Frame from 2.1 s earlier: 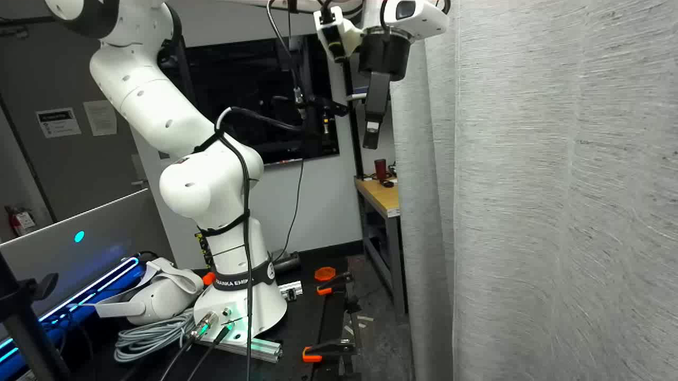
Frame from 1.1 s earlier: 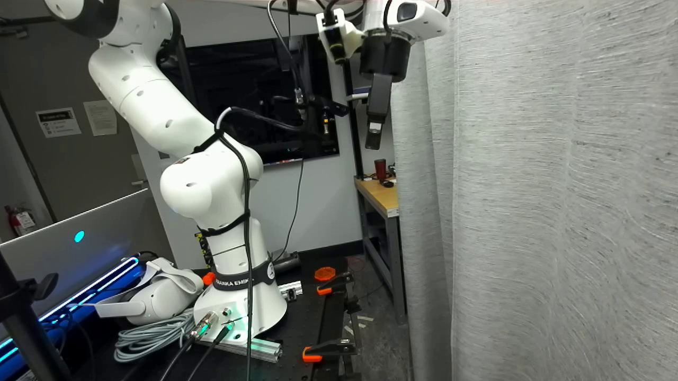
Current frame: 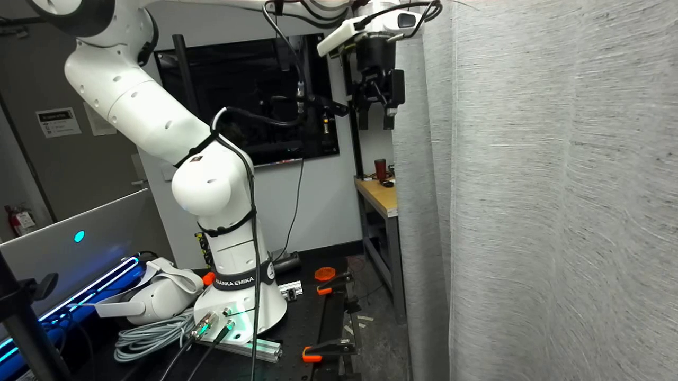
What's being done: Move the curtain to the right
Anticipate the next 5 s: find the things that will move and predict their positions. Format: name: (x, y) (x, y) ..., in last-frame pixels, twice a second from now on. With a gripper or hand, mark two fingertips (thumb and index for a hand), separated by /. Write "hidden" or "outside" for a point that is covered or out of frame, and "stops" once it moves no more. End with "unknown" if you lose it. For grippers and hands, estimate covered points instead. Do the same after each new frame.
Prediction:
human hand: outside outside outside outside outside outside outside (1, 181)/(4, 192) (1, 165)/(4, 173) (1, 153)/(4, 160) outside
gripper: (388, 128)/(365, 129) (375, 114)/(348, 119) (373, 112)/(346, 117) (375, 114)/(348, 118) (381, 107)/(355, 109) (391, 91)/(369, 93) (396, 68)/(376, 71) (398, 60)/(380, 63) (411, 64)/(394, 65) (409, 60)/(393, 61) (407, 37)/(390, 39)

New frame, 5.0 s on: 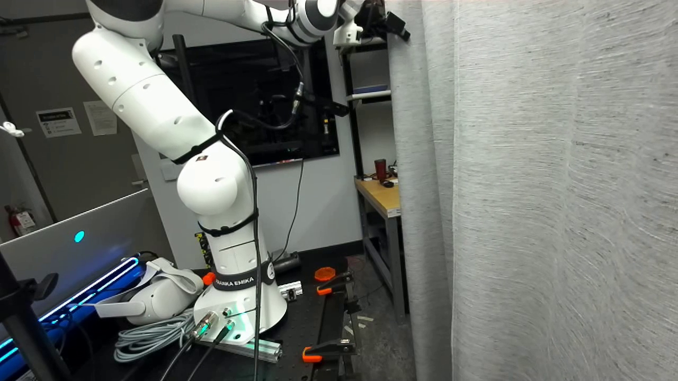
grey curtain: (539, 188) (539, 188) (540, 188) (540, 188) (540, 188) (541, 188) (548, 189) (558, 190) (564, 191) (573, 193) (581, 193)
gripper: (407, 37)/(390, 39) (408, 17)/(391, 21) (411, 18)/(395, 21) (411, 18)/(395, 21) (411, 18)/(395, 21) (411, 20)/(401, 22) (427, 4)/(426, 4) outside outside outside outside

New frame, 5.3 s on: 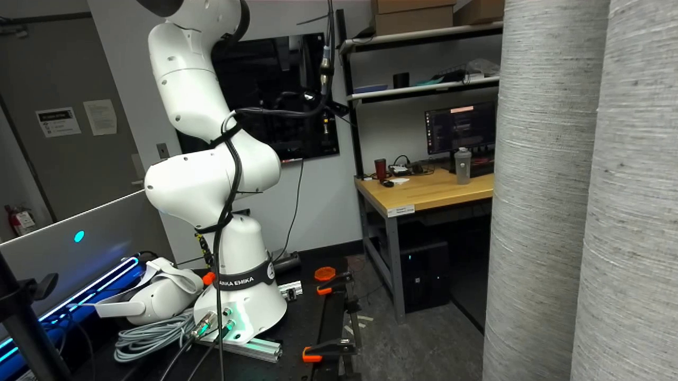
grey curtain: (586, 193) (590, 194) (594, 195) (599, 196) (625, 201) (648, 231) (672, 265) (657, 239) (644, 216) (633, 209) (630, 204)

